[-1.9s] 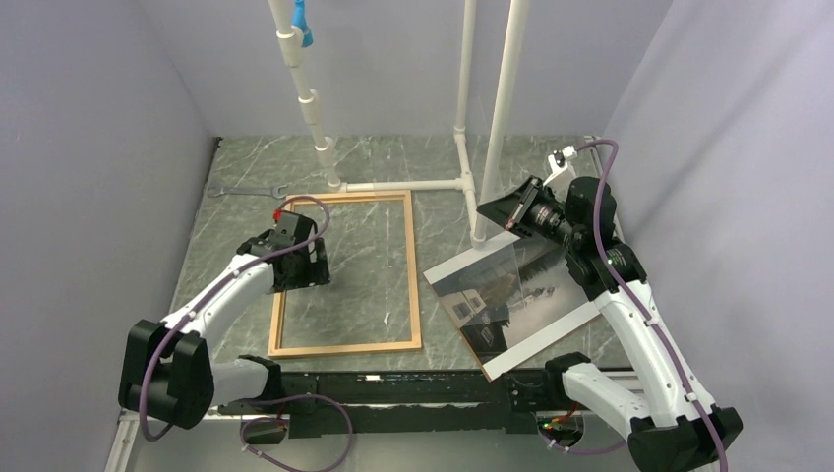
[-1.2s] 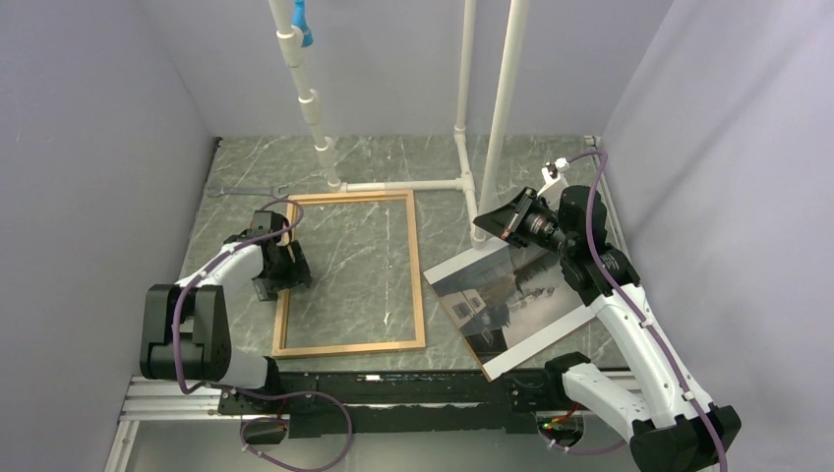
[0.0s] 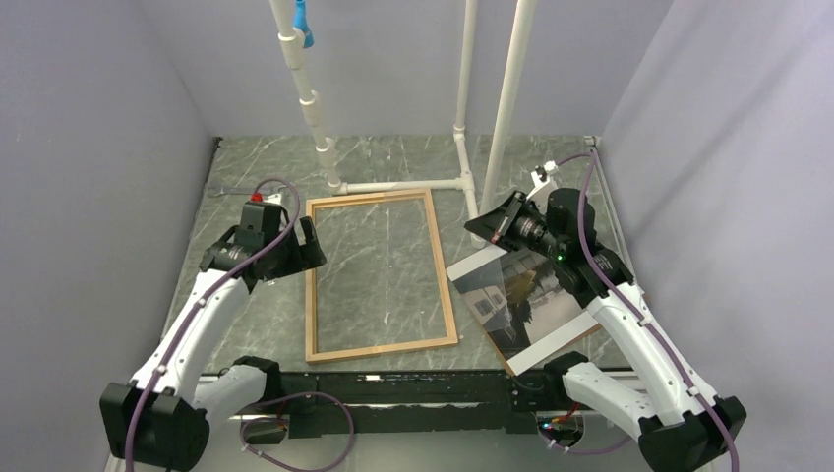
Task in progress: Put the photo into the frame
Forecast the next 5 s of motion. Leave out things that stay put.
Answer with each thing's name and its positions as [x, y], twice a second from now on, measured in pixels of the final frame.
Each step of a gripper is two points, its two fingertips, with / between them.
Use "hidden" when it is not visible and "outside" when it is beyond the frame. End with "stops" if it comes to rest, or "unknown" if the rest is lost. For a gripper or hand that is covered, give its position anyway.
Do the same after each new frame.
clear plastic sheet: [474, 216] [424, 226] [391, 223] [376, 218] [368, 220] [364, 223] [364, 229] [365, 234] [363, 235] [359, 235] [356, 233]
robot's left gripper: [290, 270]/[324, 260] [292, 266]/[324, 258] [278, 272]/[302, 261] [260, 270]/[284, 258] [262, 267]/[283, 257] [272, 277]/[291, 265] [279, 283]/[295, 272] [294, 280]/[305, 272] [295, 284]/[304, 278] stops
robot's right gripper: [467, 224]/[467, 224] [424, 232]/[424, 232] [402, 218]/[402, 218] [392, 212]/[392, 212] [385, 211]/[385, 211] [382, 213]/[382, 213] [383, 222]/[383, 222] [385, 226]/[385, 226] [383, 227]/[383, 227] [374, 223]/[374, 223] [370, 220]/[371, 220]

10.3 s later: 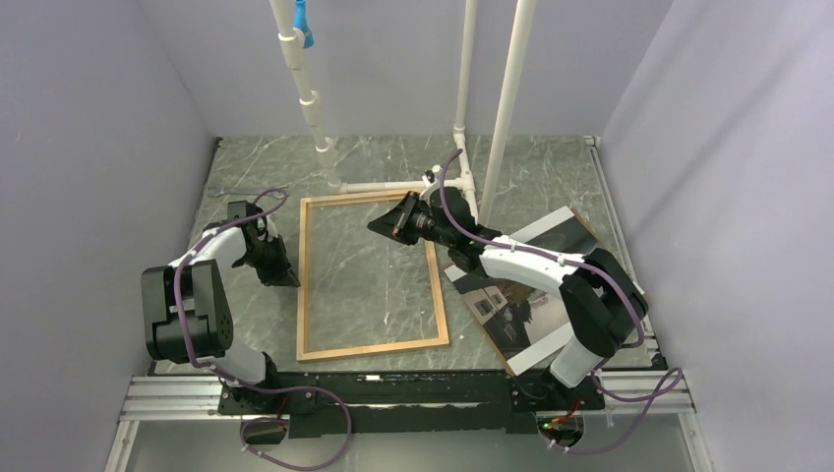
clear plastic sheet: [356, 244] [358, 248] [362, 253] [365, 258] [367, 266] [369, 268] [370, 270] stops
robot's right gripper: [368, 226]/[368, 226] [377, 232]/[377, 232] [386, 236]/[386, 236] [391, 243]/[391, 243] [393, 254]/[396, 255] [389, 256]/[401, 260] [385, 262]/[411, 271] [387, 263]/[418, 273] [391, 264]/[425, 271] [393, 269]/[427, 275] [401, 271]/[437, 274]

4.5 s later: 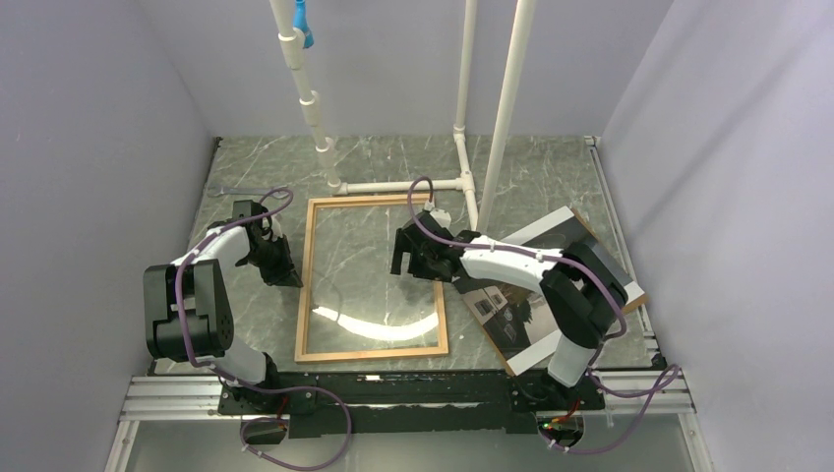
robot's left gripper: [302, 284]/[302, 284] [302, 284]/[302, 284] [302, 284]/[302, 283] [280, 262]/[309, 252] [301, 252]/[332, 250] [371, 270]/[402, 276] [435, 267]/[464, 281] [455, 266]/[480, 276] [450, 267]/[475, 279] stops
robot's right gripper: [394, 270]/[428, 275] [403, 271]/[438, 275] [409, 263]/[445, 268] [441, 272]/[476, 280] [475, 279]/[506, 294] [496, 282]/[524, 303] [509, 290]/[536, 315] [511, 307]/[537, 335] stops

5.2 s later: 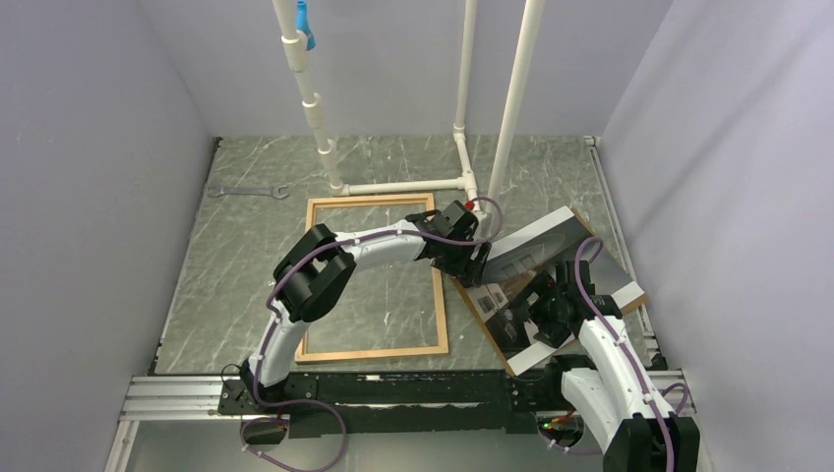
robot's left gripper: [456, 275]/[479, 285] [454, 284]/[476, 286] [459, 280]/[479, 280] [450, 257]/[476, 262] [454, 268]/[480, 276] [464, 278]/[488, 282] [469, 285]/[489, 282] [469, 270]/[487, 266] [465, 272]/[482, 268] [472, 268]/[479, 266] [476, 259]/[476, 259]
robot's right gripper: [510, 306]/[535, 334] [510, 306]/[535, 333] [509, 306]/[534, 333] [509, 306]/[534, 333] [508, 305]/[533, 332] [507, 304]/[532, 331] [507, 303]/[532, 330] [507, 303]/[532, 330] [505, 304]/[530, 331] [506, 300]/[531, 326] [510, 280]/[534, 306]

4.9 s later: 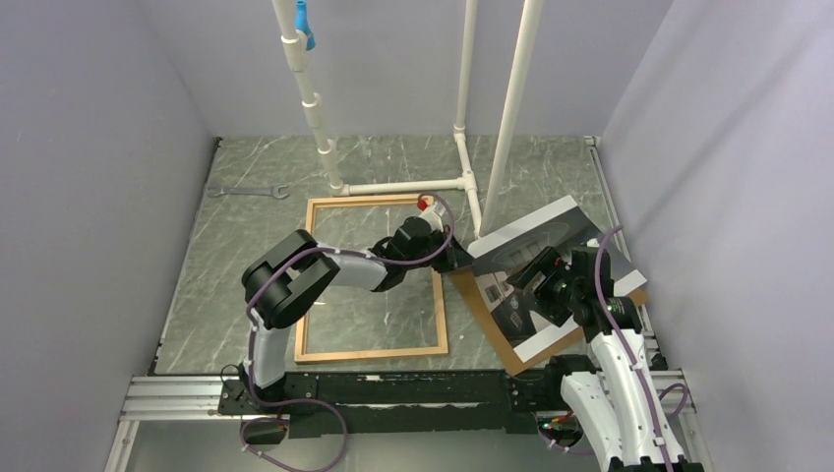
photo print with white back: [547, 274] [511, 258] [442, 248] [354, 200] [330, 203] [374, 252] [405, 287] [407, 292] [407, 292] [401, 288] [391, 281]
robot's left gripper: [476, 261]/[476, 261] [458, 248]/[458, 248] [368, 234]/[368, 234] [288, 204]/[288, 204] [301, 211]/[301, 211] [397, 265]/[397, 265] [425, 297]/[450, 320] [421, 298]/[446, 316] [400, 301]/[423, 304] [396, 288]/[417, 293] [387, 290]/[409, 294]
robot's right gripper: [510, 280]/[534, 306] [506, 271]/[530, 296] [496, 256]/[517, 276] [491, 246]/[510, 266] [485, 247]/[500, 267] [481, 256]/[494, 277] [480, 268]/[494, 289] [475, 292]/[492, 312] [455, 300]/[469, 315] [458, 298]/[461, 303] [451, 286]/[451, 286]

